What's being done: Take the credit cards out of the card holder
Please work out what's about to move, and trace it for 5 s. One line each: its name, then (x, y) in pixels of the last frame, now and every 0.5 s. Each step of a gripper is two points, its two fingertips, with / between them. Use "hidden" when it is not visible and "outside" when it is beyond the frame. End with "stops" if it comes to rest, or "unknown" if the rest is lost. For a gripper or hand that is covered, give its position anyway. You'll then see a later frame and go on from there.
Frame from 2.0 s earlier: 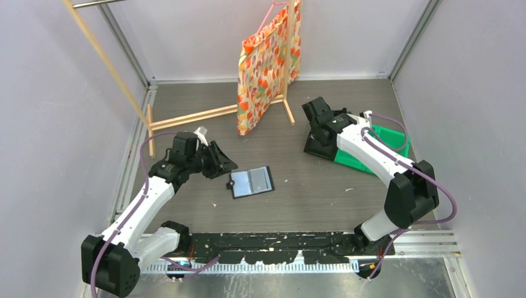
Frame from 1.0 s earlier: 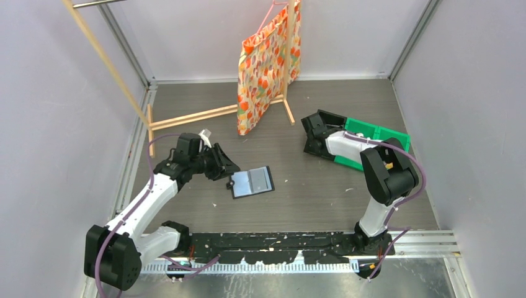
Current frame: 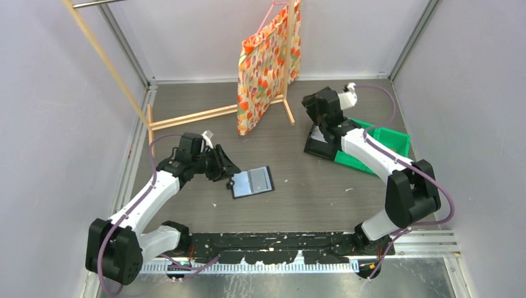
robot's left gripper: (234, 174)/(239, 170) (241, 181)/(246, 177) (244, 184)/(249, 181) (242, 184)/(246, 181) (243, 184)/(246, 183) (230, 174)/(233, 172) (228, 188)/(231, 186) stops
robot's right gripper: (305, 99)/(312, 109) (269, 171)/(279, 172) (262, 176)/(267, 177) (260, 180)/(263, 180) (258, 181)/(259, 181) (259, 179)/(263, 180) (256, 179)/(260, 180) (252, 180)/(256, 181) (243, 182)/(248, 183) (246, 176)/(251, 178) (253, 181)/(259, 182)

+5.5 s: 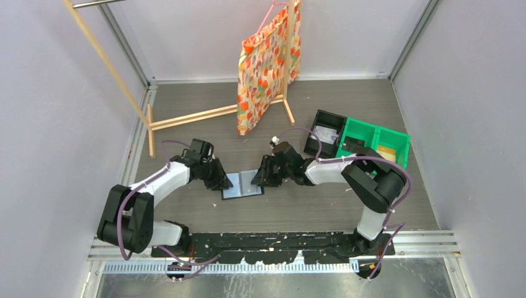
robot's left gripper: (229, 187)/(232, 185) (231, 188)/(234, 186) (232, 187)/(235, 185) (232, 188)/(235, 186) (232, 188)/(235, 186) (231, 188)/(234, 185) (226, 183)/(229, 180) (222, 181)/(224, 178) (209, 183)/(213, 179) (213, 195)/(222, 184) (224, 188)/(228, 181)
robot's right gripper: (252, 183)/(258, 184) (245, 184)/(250, 185) (243, 181)/(248, 182) (245, 181)/(251, 183) (239, 179)/(243, 181) (235, 178)/(238, 180) (231, 177)/(235, 178) (226, 173)/(229, 175) (235, 180)/(239, 182) stops

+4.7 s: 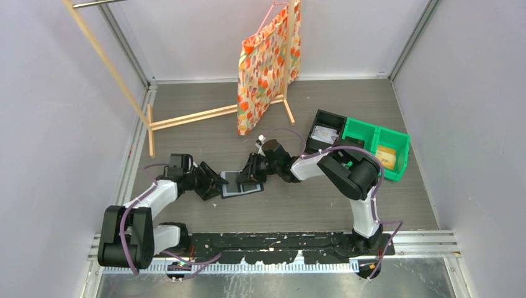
black card holder with clear sleeves: (242, 184) (244, 182) (246, 181) (247, 180) (251, 178) stops
dark credit card: (232, 182) (233, 180) (235, 180) (236, 179) (240, 177) stops
robot's left gripper: (220, 192)/(227, 182) (225, 184)/(228, 178) (217, 187)/(224, 178) (223, 188)/(229, 180) (231, 181)/(236, 174) (233, 178)/(240, 172) (231, 181)/(240, 175) (234, 184)/(240, 180) (234, 183)/(241, 180) (236, 180)/(243, 177) (238, 181)/(244, 179)
robot's right gripper: (237, 180)/(241, 181) (238, 179)/(242, 180) (241, 178)/(244, 180) (247, 175)/(250, 177) stops

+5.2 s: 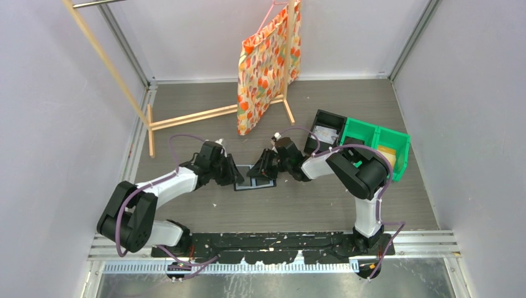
black card holder with clear sleeves: (255, 177) (255, 177) (255, 177) (254, 176) (257, 170) (258, 165) (258, 163) stops
dark credit card: (243, 175) (245, 175) (246, 174) (247, 173) (249, 166) (250, 162) stops
robot's left gripper: (239, 180)/(243, 179) (246, 178)/(248, 176) (247, 178)/(247, 178) (247, 175)/(247, 175) (250, 169)/(250, 169) (251, 164)/(251, 164) (250, 163)/(250, 163) (250, 161)/(250, 161) stops
robot's right gripper: (248, 175)/(251, 177) (248, 174)/(252, 177) (254, 174)/(258, 177) (255, 168)/(258, 171) (254, 163)/(257, 168) (255, 161)/(255, 163) (256, 158)/(256, 161) (257, 157)/(257, 159) stops

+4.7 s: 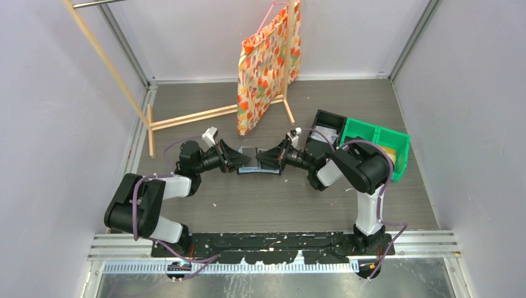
black card holder with clear sleeves: (259, 161) (259, 161) (258, 162) (255, 164) (250, 166) (248, 175) (254, 179) (255, 180) stops
dark credit card: (250, 157) (250, 158) (250, 159) (254, 159) (260, 156) (274, 147) (331, 134) (343, 143) (362, 141) (371, 145) (366, 136)
robot's left gripper: (249, 160)/(250, 157) (248, 159)/(248, 158) (247, 160)/(247, 160) (245, 159)/(245, 159) (244, 159)/(244, 159) (246, 171)/(246, 171) (251, 173)/(252, 173) (252, 174)/(252, 174) (254, 176)/(254, 175) stops
robot's right gripper: (256, 156)/(256, 156) (256, 156)/(256, 156) (257, 157)/(257, 157) (260, 158)/(260, 158) (267, 155)/(267, 155) (280, 147)/(280, 147) (327, 132)/(327, 132) (348, 146)/(348, 146) (376, 142)/(376, 142) (372, 146)/(372, 146) (365, 138)/(365, 138)

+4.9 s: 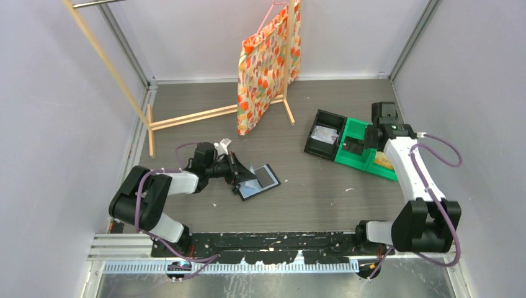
dark credit card: (367, 137) (364, 132) (362, 132) (362, 126) (362, 120) (362, 114) (350, 136) (352, 144) stops
robot's right gripper: (368, 138)/(368, 138) (368, 134)/(368, 134) (361, 138)/(361, 138) (361, 142)/(361, 142) (371, 132)/(371, 132) (368, 120)/(368, 120) (357, 131)/(358, 131) (357, 122)/(357, 122) (357, 134)/(357, 134) (353, 137)/(354, 137) (349, 136)/(351, 134)

